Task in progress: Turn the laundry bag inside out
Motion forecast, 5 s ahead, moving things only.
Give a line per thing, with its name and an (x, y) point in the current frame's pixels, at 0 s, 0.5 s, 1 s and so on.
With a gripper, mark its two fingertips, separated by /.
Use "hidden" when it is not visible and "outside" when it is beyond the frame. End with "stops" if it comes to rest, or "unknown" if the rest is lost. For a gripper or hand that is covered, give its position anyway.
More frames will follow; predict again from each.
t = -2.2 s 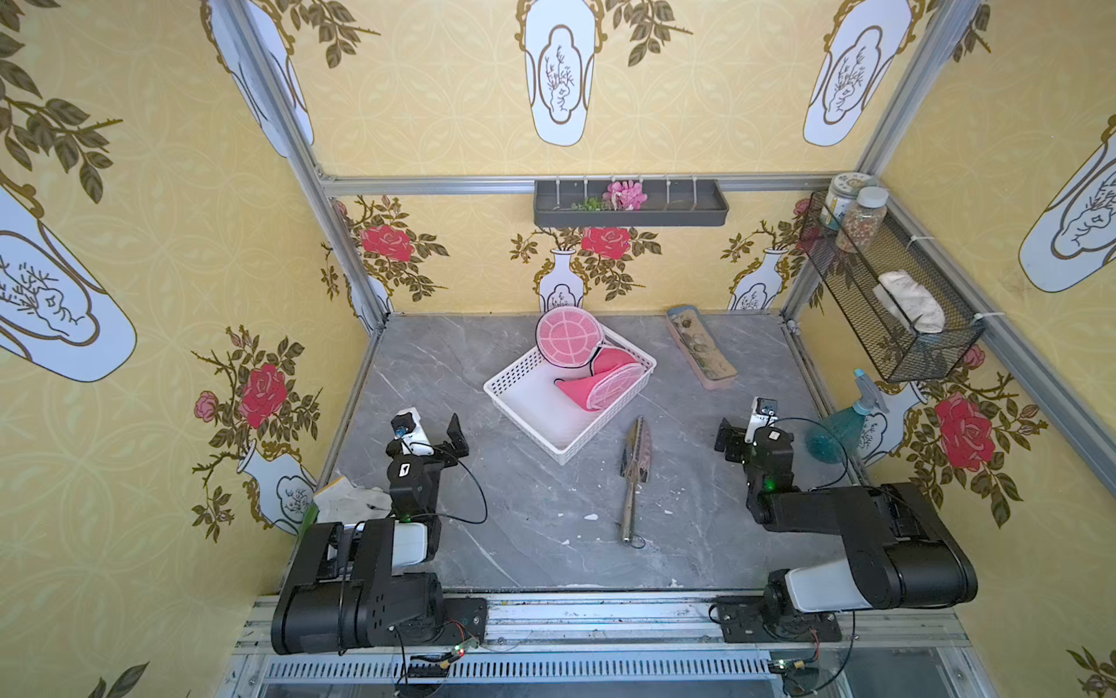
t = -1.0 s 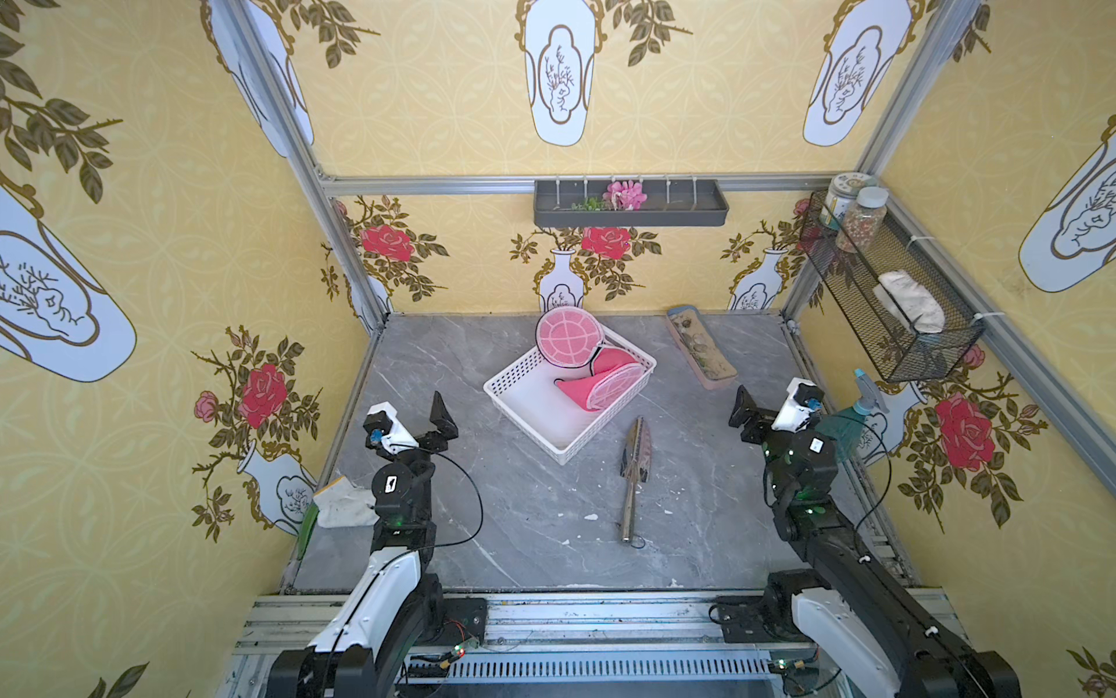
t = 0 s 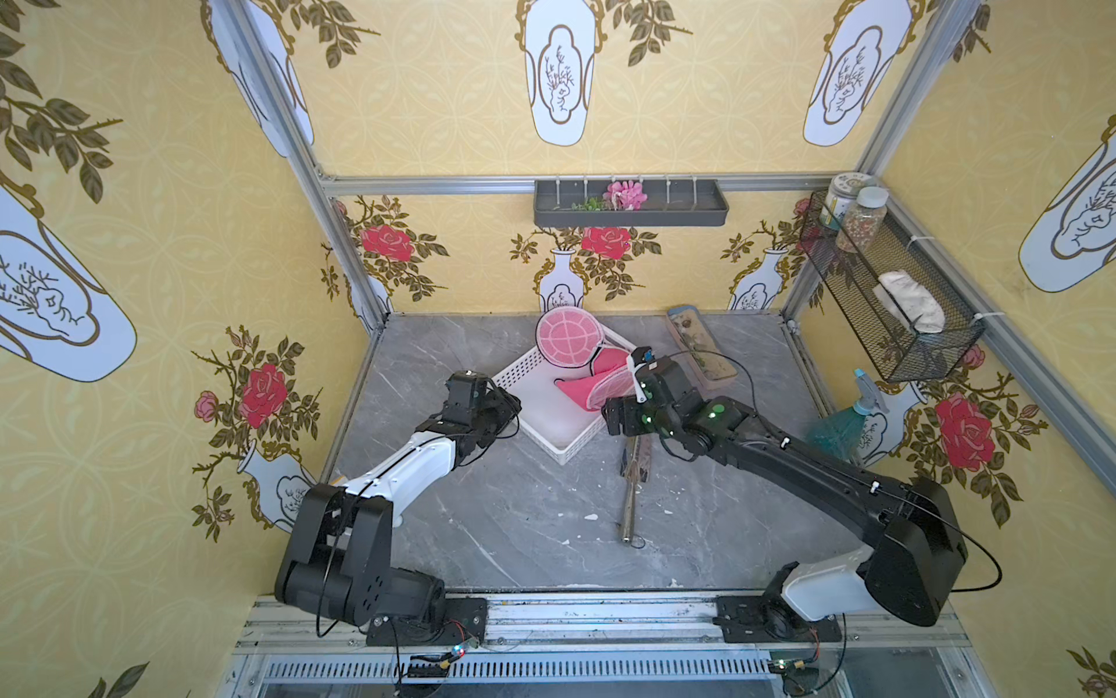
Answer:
pink mesh laundry bag: (588, 359) (590, 358) (592, 359) (593, 359) (593, 359) (593, 359) (594, 359) (594, 321) (593, 261) (603, 348) (613, 404)
robot's left gripper: (503, 424)/(516, 398) (512, 408)/(515, 402) (502, 397)/(508, 386) (491, 377)/(501, 361) (515, 359)/(531, 337) (542, 362)/(555, 340) (562, 357)/(569, 343) (570, 316)/(571, 315) (553, 241)/(554, 241) (556, 312)/(558, 313) (597, 380)/(598, 382)
robot's right gripper: (603, 410)/(643, 404) (611, 496)/(650, 488) (634, 501)/(667, 498) (627, 475)/(666, 469) (611, 360)/(653, 364) (636, 359)/(678, 366) (639, 352)/(680, 359) (644, 346)/(686, 350) (657, 303)/(699, 308) (666, 322)/(704, 335) (641, 381)/(678, 398)

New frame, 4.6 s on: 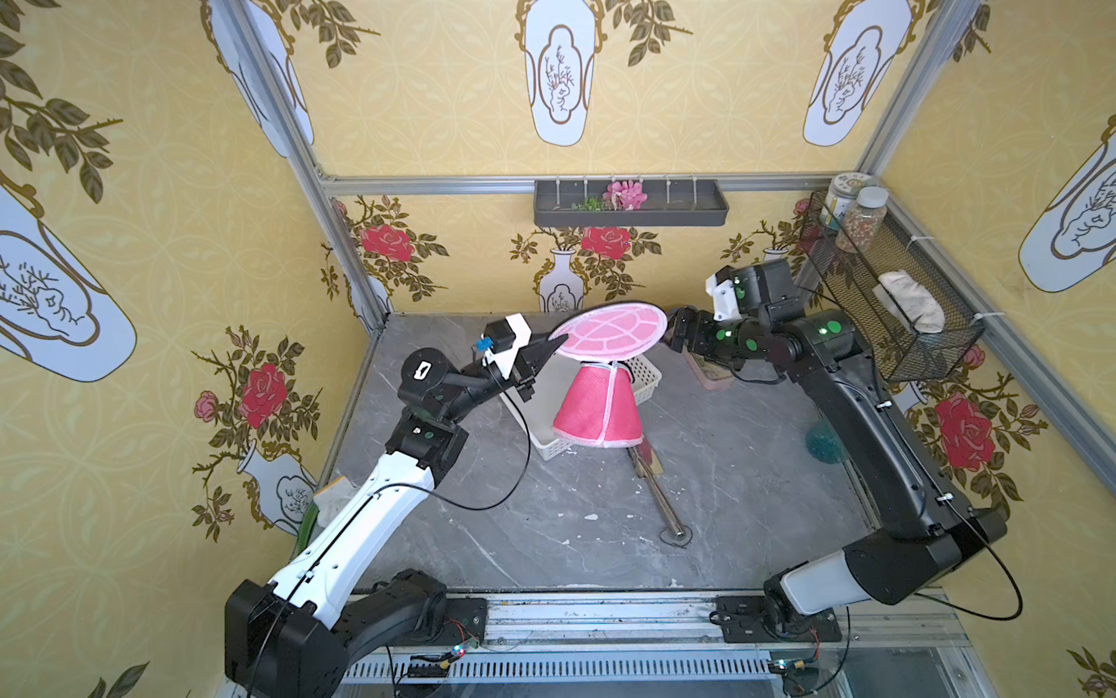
pink mesh laundry bag: (605, 372) (615, 412) (624, 425) (628, 426) (635, 401) (637, 371) (606, 388) (586, 401) (584, 402) (600, 403) (612, 403)
robot's left gripper: (565, 333)/(566, 334) (602, 382)/(602, 384) (612, 388)/(613, 390) (617, 396)/(618, 398) (580, 376)/(609, 437) (575, 381)/(604, 396) (537, 380)/(561, 349) (538, 381)/(567, 353) (541, 377)/(562, 365) (580, 374)/(581, 374) (591, 383)/(591, 383)
robot's right gripper: (659, 334)/(697, 348) (641, 387)/(676, 405) (636, 395)/(660, 413) (638, 405)/(639, 405) (652, 335)/(653, 336) (639, 317)/(640, 317) (585, 349)/(586, 348) (583, 345)/(584, 344) (592, 350)/(593, 349) (618, 345)/(619, 345) (626, 344)/(628, 344)

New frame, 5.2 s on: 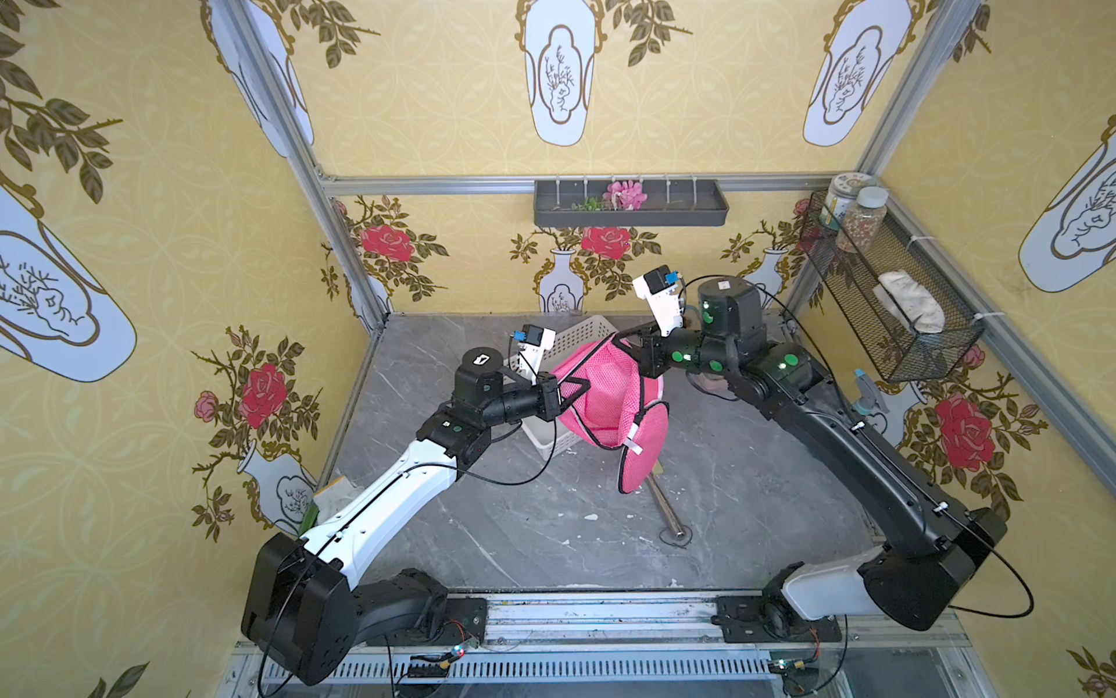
pink mesh laundry bag: (616, 403) (605, 382) (606, 378) (600, 382) (597, 380) (607, 379) (613, 380) (623, 375) (602, 391) (593, 390) (591, 370)
robot's left gripper: (587, 384)/(589, 384) (574, 379)/(591, 372) (568, 376)/(592, 367) (565, 379)/(592, 366) (563, 382)/(585, 371) (582, 375)/(584, 374) (599, 372)/(599, 372) (603, 383)/(604, 382) (604, 389)/(604, 389) (603, 357)/(603, 356) (591, 332)/(590, 331)
robot's right gripper: (614, 338)/(615, 337) (605, 325)/(606, 325) (599, 319)/(601, 318) (582, 323)/(583, 322) (595, 321)/(596, 321) (612, 316)/(613, 316) (635, 325)/(636, 325) (593, 308)/(594, 308) (612, 335)/(614, 335) (611, 328)/(643, 330) (624, 361)/(659, 333)

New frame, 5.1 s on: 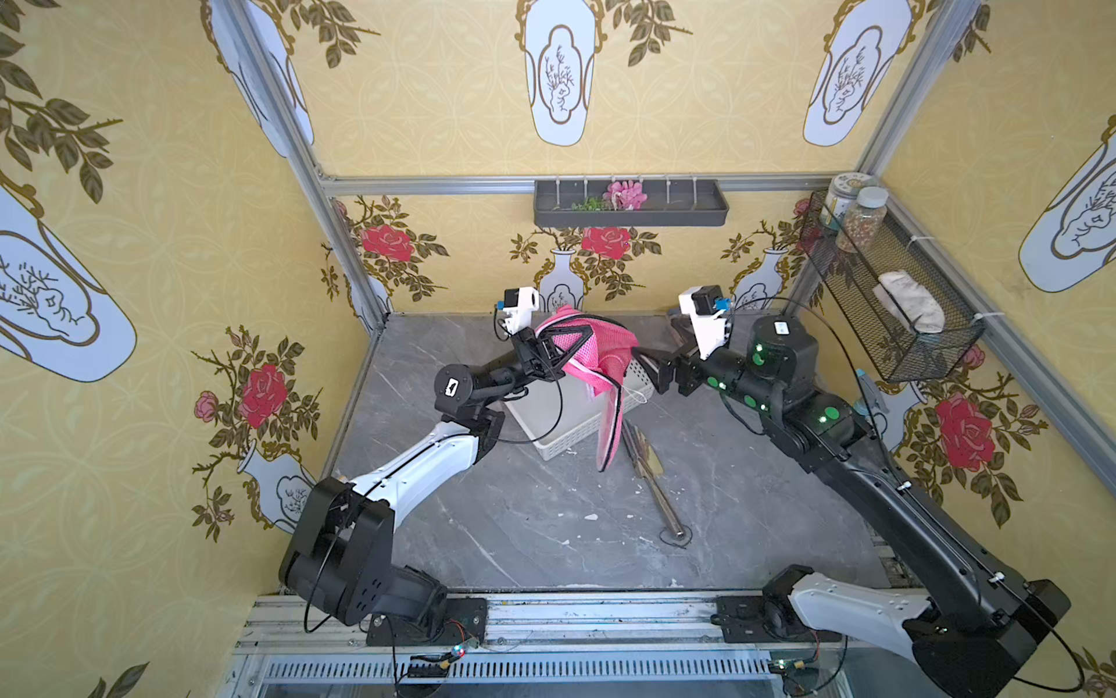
pink mesh laundry bag: (591, 366) (584, 354) (581, 354) (573, 353) (574, 347) (585, 331) (605, 348) (609, 371) (605, 375) (596, 370) (579, 361)
robot's left gripper: (591, 330)/(590, 329) (579, 320)/(578, 320) (578, 318)/(577, 317) (575, 314)/(574, 313) (576, 329)/(557, 306) (578, 360)/(570, 340) (561, 337)/(567, 323) (554, 347)/(577, 330) (568, 365)/(578, 361) (543, 357)/(544, 357) (563, 355)/(563, 353)
robot's right gripper: (633, 349)/(670, 324) (559, 405)/(590, 358) (569, 374)/(602, 342) (563, 353)/(574, 342) (573, 349)/(575, 348) (592, 321)/(594, 320) (623, 341)/(625, 339) (620, 369)/(620, 367) (613, 375)/(612, 372) (622, 368)/(623, 365) (582, 359)/(584, 357)

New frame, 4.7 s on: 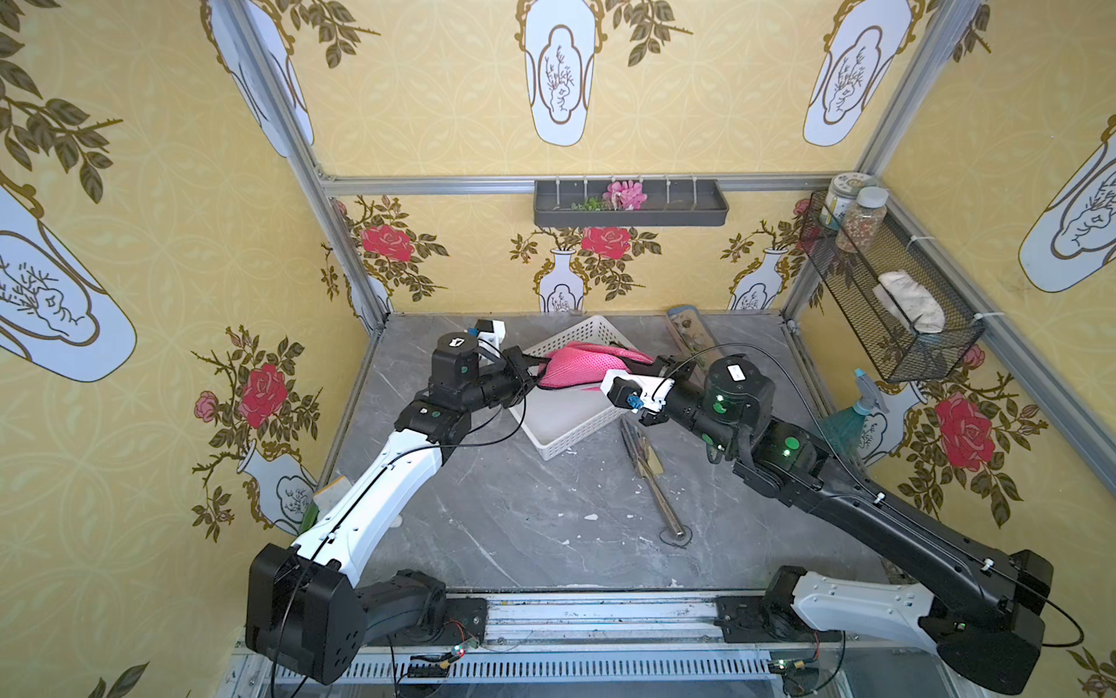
pink mesh laundry bag: (591, 366) (571, 358) (602, 350) (594, 359) (584, 362) (577, 363) (560, 371) (555, 367) (562, 368) (572, 373) (575, 375)
robot's left gripper: (551, 363)/(551, 361) (560, 356)/(560, 345) (516, 359)/(518, 338) (534, 359)/(536, 337) (544, 372)/(541, 340) (544, 376)/(541, 342) (545, 372)/(544, 359) (544, 356)/(544, 354) (557, 347)/(558, 346) (570, 360)/(571, 359) (572, 359)/(573, 358)
robot's right gripper: (617, 361)/(618, 359) (574, 358)/(575, 356) (624, 346)/(625, 345) (598, 357)/(598, 355) (583, 362)/(583, 360) (580, 363)/(580, 361) (556, 395)/(556, 393) (548, 440)/(559, 396) (603, 379)/(632, 369) (608, 370)/(629, 375) (585, 362)/(604, 362)

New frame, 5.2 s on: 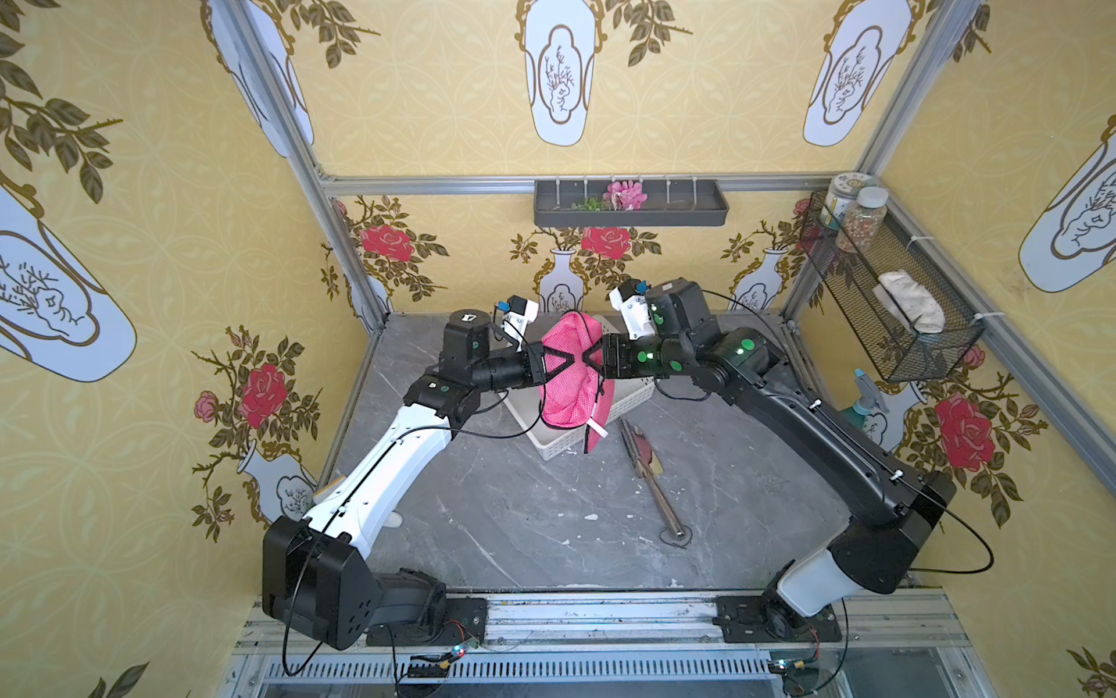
pink mesh laundry bag: (575, 375) (575, 375) (595, 375) (600, 379) (582, 347) (582, 347) (591, 344) (581, 333) (575, 326) stops
robot's left gripper: (572, 359)/(573, 358) (571, 360)/(572, 359) (584, 374)/(585, 374) (591, 368)/(591, 368) (574, 339)/(575, 338) (574, 336)/(574, 335) (572, 330)/(572, 329) (564, 320)/(564, 319) (560, 315)/(560, 314) stops
robot's right gripper: (584, 356)/(605, 356) (599, 355)/(600, 355) (636, 342)/(637, 342) (614, 361)/(626, 369) (631, 341)/(655, 349) (605, 350)/(617, 357) (635, 356)/(635, 357) (634, 338)/(648, 354) (610, 365)/(617, 378) (606, 346)/(608, 353) (629, 352)/(634, 364)

